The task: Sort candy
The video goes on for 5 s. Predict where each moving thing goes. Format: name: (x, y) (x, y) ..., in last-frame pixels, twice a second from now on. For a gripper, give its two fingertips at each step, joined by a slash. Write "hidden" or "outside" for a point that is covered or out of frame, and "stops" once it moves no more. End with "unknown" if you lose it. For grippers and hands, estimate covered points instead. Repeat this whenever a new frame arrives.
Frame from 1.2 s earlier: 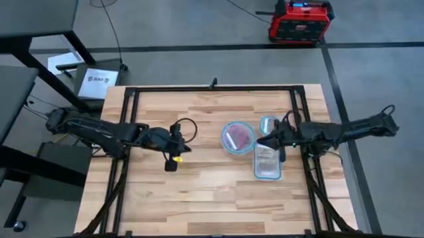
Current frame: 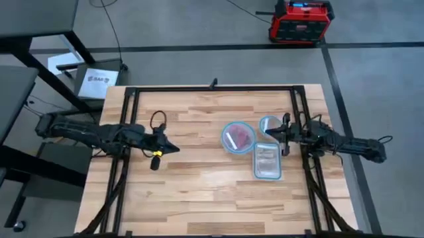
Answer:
left gripper: (180, 149)/(180, 151) (172, 153)/(172, 154) (168, 152)/(168, 153) (165, 155)/(165, 157) stops

